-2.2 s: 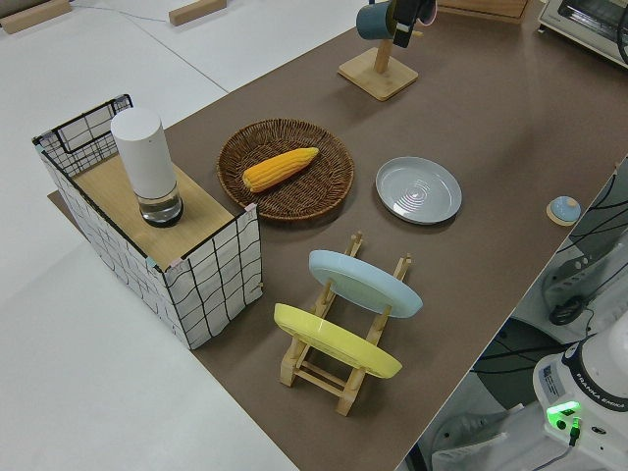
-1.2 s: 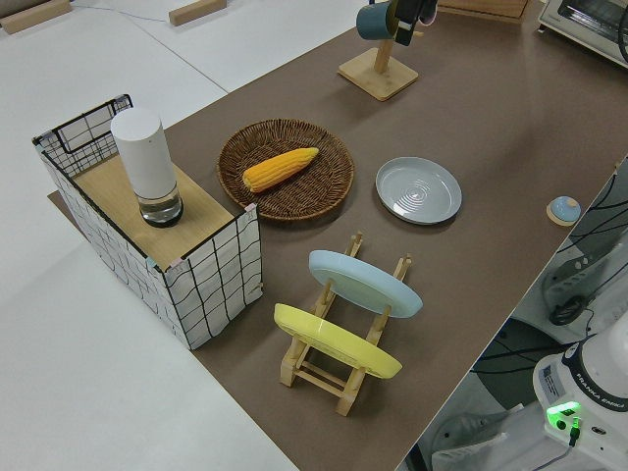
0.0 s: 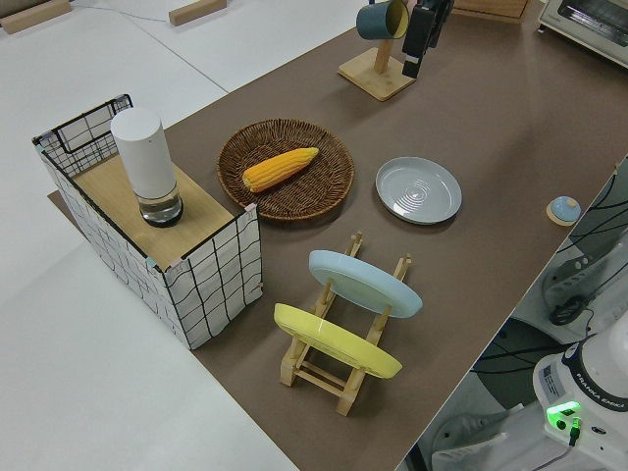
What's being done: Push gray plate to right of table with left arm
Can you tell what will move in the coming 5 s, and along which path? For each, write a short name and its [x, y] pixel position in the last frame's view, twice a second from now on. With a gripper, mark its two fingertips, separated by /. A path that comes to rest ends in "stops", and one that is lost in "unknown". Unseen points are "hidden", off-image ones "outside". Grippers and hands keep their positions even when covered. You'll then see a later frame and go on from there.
gray plate: [419, 190] [419, 190] [419, 190] [419, 190] [419, 190] [423, 190] [427, 189] [437, 180] [450, 167] [462, 156] [473, 147]
black robot gripper: [409, 77]/[411, 74] [403, 122]/[404, 119] [396, 167]/[398, 165] [390, 211]/[392, 208] [404, 230]/[406, 227] [408, 225]/[410, 222] [411, 220]/[413, 217] [423, 209]/[425, 206] [442, 195]/[444, 192] [456, 184]/[458, 181] [470, 175]/[472, 172]

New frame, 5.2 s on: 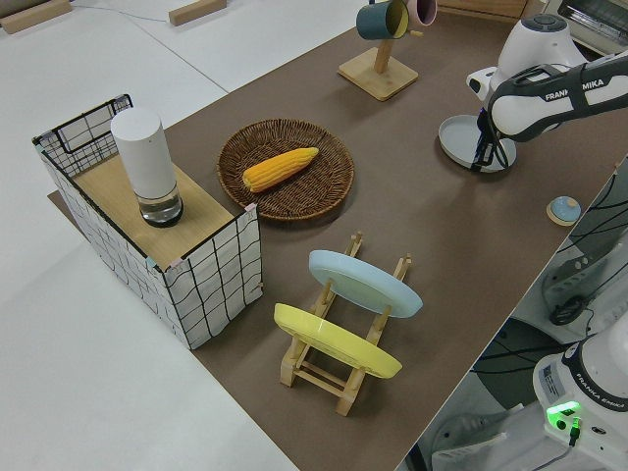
gray plate: [478, 143] [490, 134] [501, 125] [512, 117] [515, 113] stops
black robot gripper: [475, 171]/[477, 168] [488, 161]/[490, 158] [501, 152]/[503, 149] [513, 143]/[515, 140] [516, 138]/[518, 135] [501, 138]/[503, 135] [481, 141]/[483, 138] [457, 141]/[459, 139] [426, 139]/[428, 136] [405, 128]/[407, 124] [403, 98]/[406, 94]

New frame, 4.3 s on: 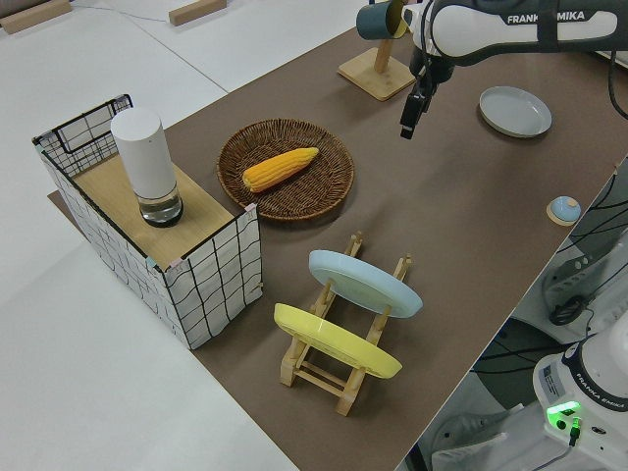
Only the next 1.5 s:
black robot gripper: [405, 137]/[407, 134] [403, 108]/[406, 104] [408, 83]/[417, 74] [423, 66]/[445, 44]

